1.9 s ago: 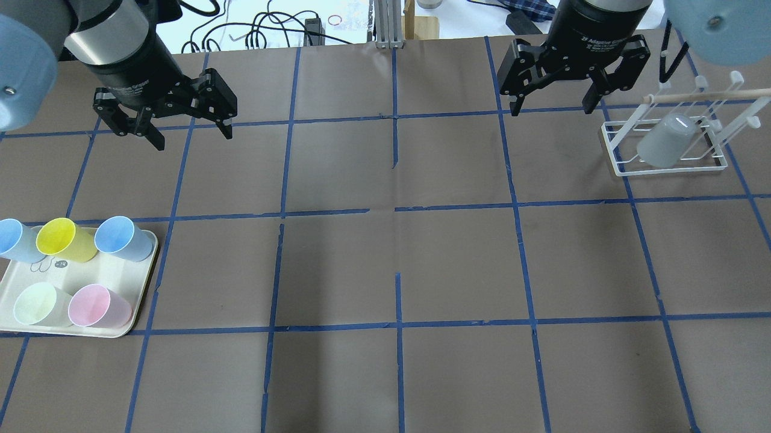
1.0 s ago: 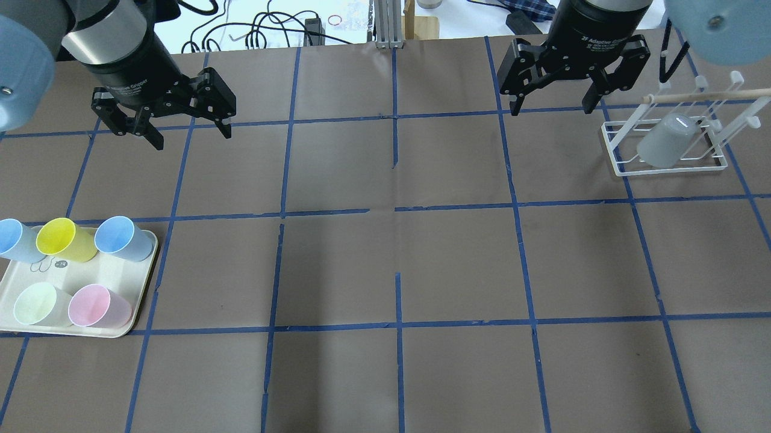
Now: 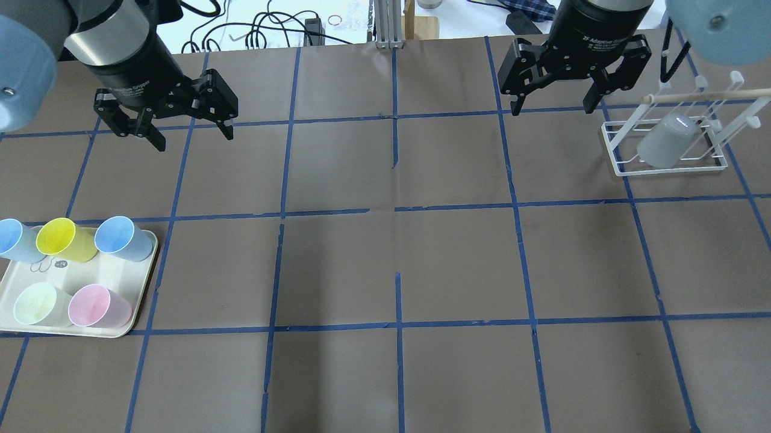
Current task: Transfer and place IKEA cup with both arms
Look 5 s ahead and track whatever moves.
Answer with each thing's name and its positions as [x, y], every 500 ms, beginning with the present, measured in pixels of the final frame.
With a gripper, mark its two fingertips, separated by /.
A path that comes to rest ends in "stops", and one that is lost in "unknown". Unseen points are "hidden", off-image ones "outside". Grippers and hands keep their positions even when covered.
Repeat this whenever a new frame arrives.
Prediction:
robot's right gripper: [517, 110]/[584, 109] [517, 110]/[584, 109] [518, 110]/[585, 109] [519, 110]/[585, 109] [519, 110]/[586, 108] [519, 108]/[586, 107] [558, 88]/[626, 88] [655, 80]/[723, 81] [669, 101]/[727, 98] [646, 117]/[694, 111] [644, 127]/[691, 120]

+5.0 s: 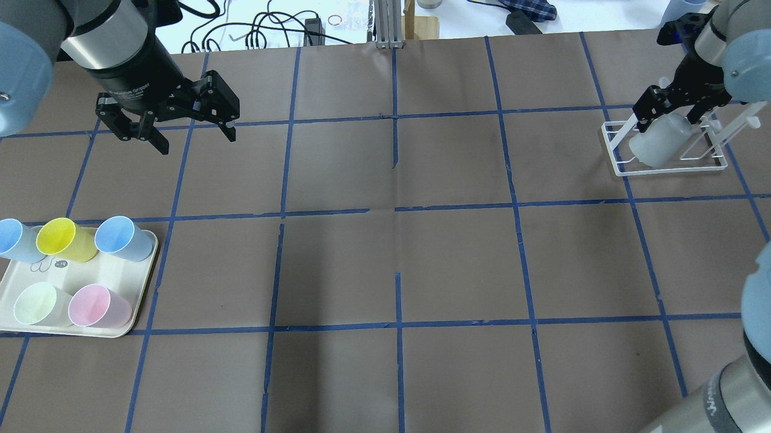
pale grey-white cup: [660, 140] [669, 141] [669, 142] [669, 140] [670, 138] [683, 128] [670, 116] [588, 108] [513, 97] [456, 85] [405, 74]
robot's left gripper: [170, 149]/[231, 138] [170, 151]/[231, 139] [170, 151]/[231, 139] [170, 152]/[231, 140] [169, 151]/[231, 139] [169, 148]/[230, 136] [178, 132]/[238, 116] [190, 135]/[246, 109] [257, 167]/[290, 120] [332, 193]/[346, 138] [352, 170]/[355, 113]
robot's right gripper: [644, 127]/[691, 120] [655, 129]/[702, 123] [649, 131]/[695, 127] [649, 133]/[689, 130] [656, 130]/[688, 128] [676, 113]/[710, 110] [658, 98]/[693, 98] [570, 86]/[592, 100] [491, 72]/[506, 98] [436, 54]/[444, 88] [414, 48]/[420, 84]

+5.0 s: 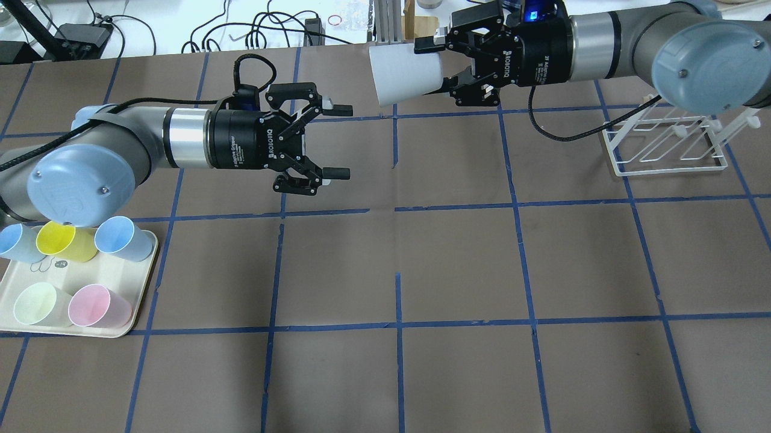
pale grey-white cup: [405, 73] [403, 81] [402, 86] [404, 91] [404, 91] [404, 91] [404, 91] [406, 91] [396, 91] [365, 127] [301, 178]
robot's left gripper: [351, 173]/[355, 116] [353, 148]/[347, 91] [371, 152]/[366, 94] [383, 148]/[376, 90] [389, 151]/[384, 92] [395, 137]/[389, 90] [398, 123]/[396, 109] [395, 115]/[395, 114] [389, 115]/[389, 113] [349, 140]/[349, 139] [292, 193]/[293, 193]
robot's right gripper: [414, 47]/[420, 84] [412, 54]/[418, 91] [411, 60]/[418, 96] [412, 66]/[419, 102] [412, 67]/[419, 102] [412, 67]/[419, 102] [412, 66]/[419, 102] [412, 65]/[421, 103] [427, 55]/[439, 105] [474, 51]/[492, 97] [494, 117]/[539, 137]

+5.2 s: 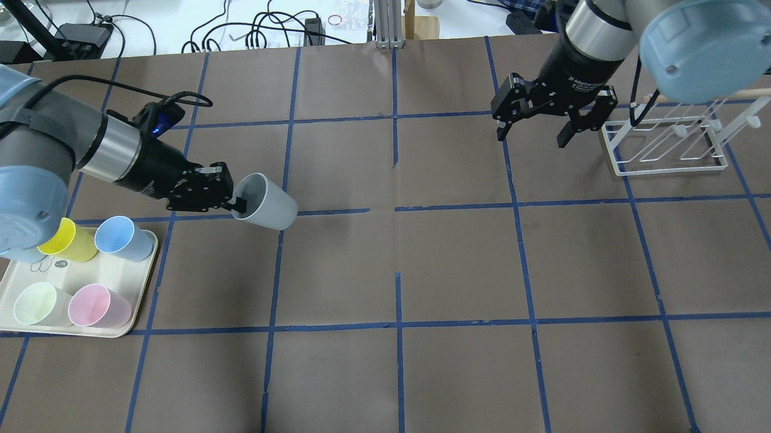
pale grey-white cup: [265, 202] [146, 238] [26, 274] [0, 293] [1, 298] [2, 303] stops
robot's left gripper: [246, 208]/[247, 207] [106, 235]/[107, 235] outside outside outside outside outside outside outside [56, 137]/[107, 141] [162, 152]/[219, 147]
robot's right gripper: [501, 135]/[556, 143] [521, 123]/[584, 118] [528, 108]/[594, 104] [530, 105]/[597, 101] stops

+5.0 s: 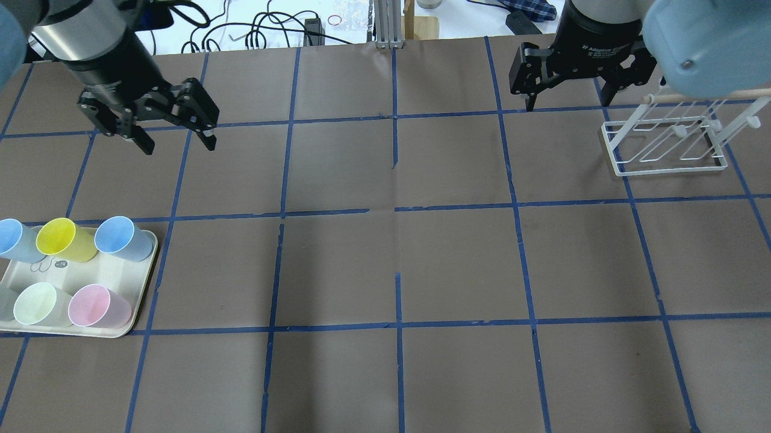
robot's left gripper: [153, 150]/[210, 146] [205, 160]/[267, 152] [195, 156]/[256, 148] [180, 152]/[242, 144] [176, 152]/[239, 143] [174, 152]/[237, 143] [174, 152]/[237, 144] [167, 145]/[232, 139] [166, 143]/[230, 139] [163, 142]/[227, 138] [159, 138]/[223, 133]
robot's right gripper: [532, 105]/[600, 101] [532, 106]/[600, 102] [532, 106]/[600, 102] [507, 110]/[572, 111] stops

